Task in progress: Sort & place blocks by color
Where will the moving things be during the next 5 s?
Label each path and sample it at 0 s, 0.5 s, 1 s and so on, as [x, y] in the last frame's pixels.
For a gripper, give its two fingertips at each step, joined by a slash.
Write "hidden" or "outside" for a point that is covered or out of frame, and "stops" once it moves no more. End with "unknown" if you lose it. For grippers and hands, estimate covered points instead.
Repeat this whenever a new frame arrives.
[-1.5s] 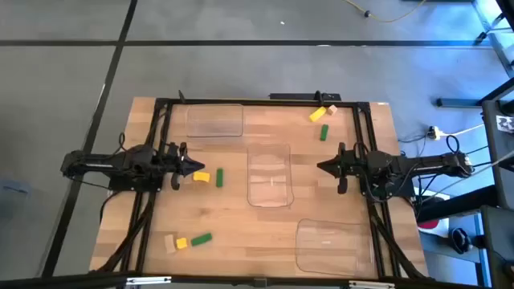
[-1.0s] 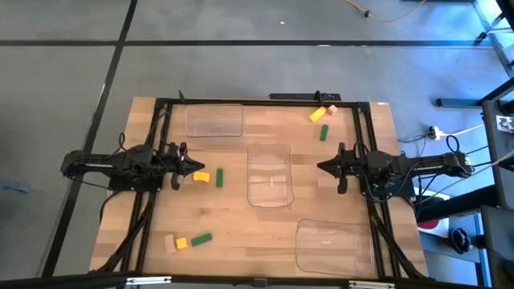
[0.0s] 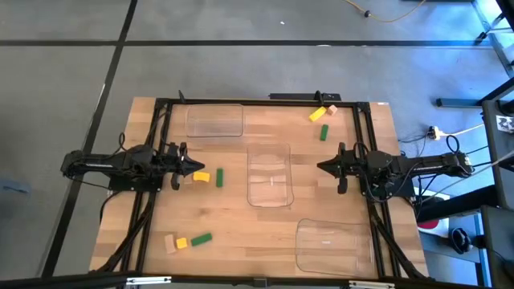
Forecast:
robot's left gripper: [205, 167]/[205, 167] [205, 167]/[205, 167] [205, 167]/[205, 167] [205, 167]/[205, 167] [205, 167]/[205, 167] [205, 167]/[205, 167] [205, 167]/[205, 167] [205, 167]/[205, 167] [205, 167]/[205, 167] [198, 148]/[198, 148] [201, 157]/[202, 165]

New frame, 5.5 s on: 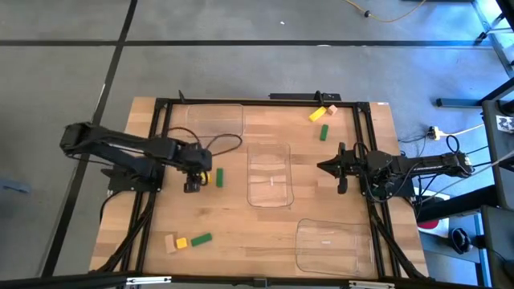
yellow arch block: [202, 177] hidden hidden hidden [217, 154] [216, 145] [216, 142] stops
robot's left gripper: [202, 168]/[202, 179] [204, 171]/[202, 182] [204, 173]/[201, 183] [204, 170]/[203, 176] [222, 141]/[223, 148] [221, 140]/[222, 146] [222, 139]/[222, 145] [221, 139]/[222, 144] [221, 139]/[222, 144] [221, 135]/[222, 141] [222, 135]/[223, 140]

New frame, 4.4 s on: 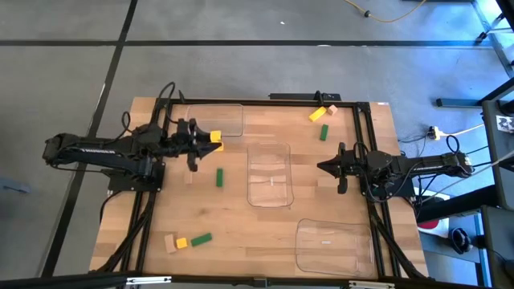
yellow arch block: [216, 140] [217, 139] [218, 137] [221, 130] [222, 114] hidden [214, 128] stops
robot's left gripper: [221, 138]/[222, 143] [221, 134]/[222, 139] [222, 135]/[223, 140] [225, 127]/[227, 131] [222, 112]/[226, 116] [216, 128]/[221, 131] [217, 129]/[222, 131] [210, 130]/[216, 131] [210, 125]/[219, 125] [225, 117]/[232, 120] [224, 137]/[222, 146]

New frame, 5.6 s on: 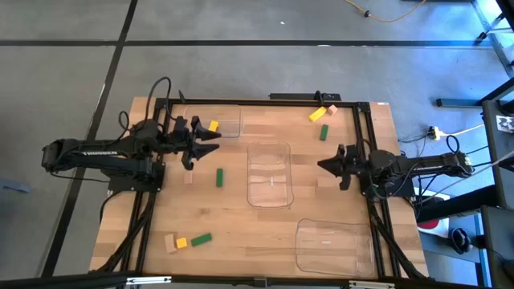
robot's left gripper: [221, 136]/[220, 145] [221, 134]/[220, 143] [221, 134]/[220, 143] [220, 132]/[219, 139] [220, 130]/[218, 138] [220, 129]/[218, 138] [220, 129]/[218, 137] [219, 127]/[218, 134] stops
robot's right gripper: [317, 164]/[317, 163] [335, 139]/[335, 139] [319, 131]/[322, 128] [315, 125]/[322, 124] [309, 123]/[317, 126] [313, 113]/[322, 117] [310, 119]/[318, 126] [314, 121]/[315, 122] [311, 117]/[311, 117] [315, 116]/[315, 116] [311, 115]/[311, 115]

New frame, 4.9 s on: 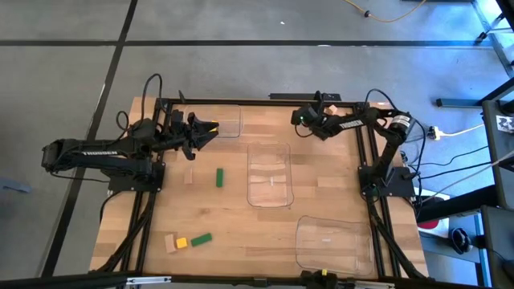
long yellow block: hidden hidden hidden hidden hidden [316, 157] [315, 157] [315, 157] [316, 157] [304, 150] [279, 137]
clear plastic container: [270, 175] [270, 175] [270, 175] [270, 175] [270, 175] [264, 186] stops
robot's left gripper: [219, 124]/[218, 132] [219, 124]/[218, 131] [218, 123]/[218, 130] [218, 123]/[218, 130] [218, 123]/[218, 130] [218, 123]/[219, 130] [218, 123]/[219, 130] [218, 121]/[218, 128] [218, 121]/[218, 128] [218, 122]/[219, 130] [229, 122]/[230, 131]
robot's right gripper: [310, 115]/[310, 115] [308, 119]/[308, 119] [320, 119]/[320, 119] [318, 118]/[318, 118] [299, 138]/[299, 138] [309, 151]/[309, 151] [313, 155]/[320, 154] [309, 154]/[321, 153] [314, 157]/[319, 156] [310, 156]/[315, 153] [276, 139]/[278, 134]

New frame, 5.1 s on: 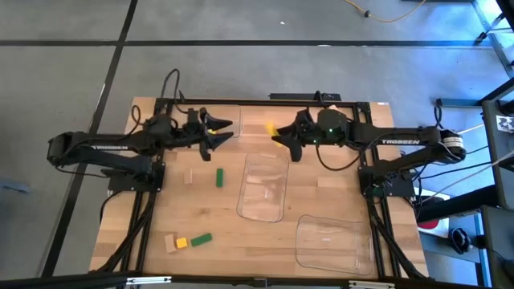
long yellow block: [274, 135] [267, 137] [260, 140] [254, 142] [251, 140] [241, 134] [233, 135] hidden hidden [202, 128] [202, 130]
robot's left gripper: [233, 123]/[234, 133] [255, 128]/[255, 141] [259, 132]/[257, 145] [261, 135]/[259, 147] [259, 135]/[258, 140] [242, 128]/[241, 133] [233, 128]/[232, 133] [230, 117]/[231, 122] [208, 119]/[211, 123] [213, 125]/[215, 130] [213, 129]/[215, 134]
robot's right gripper: [272, 138]/[274, 134] [260, 144]/[261, 138] [258, 146]/[259, 139] [255, 148]/[255, 142] [255, 148]/[255, 142] [266, 149]/[269, 132] [283, 145]/[288, 129] [283, 143]/[289, 127] [283, 139]/[291, 124] stops

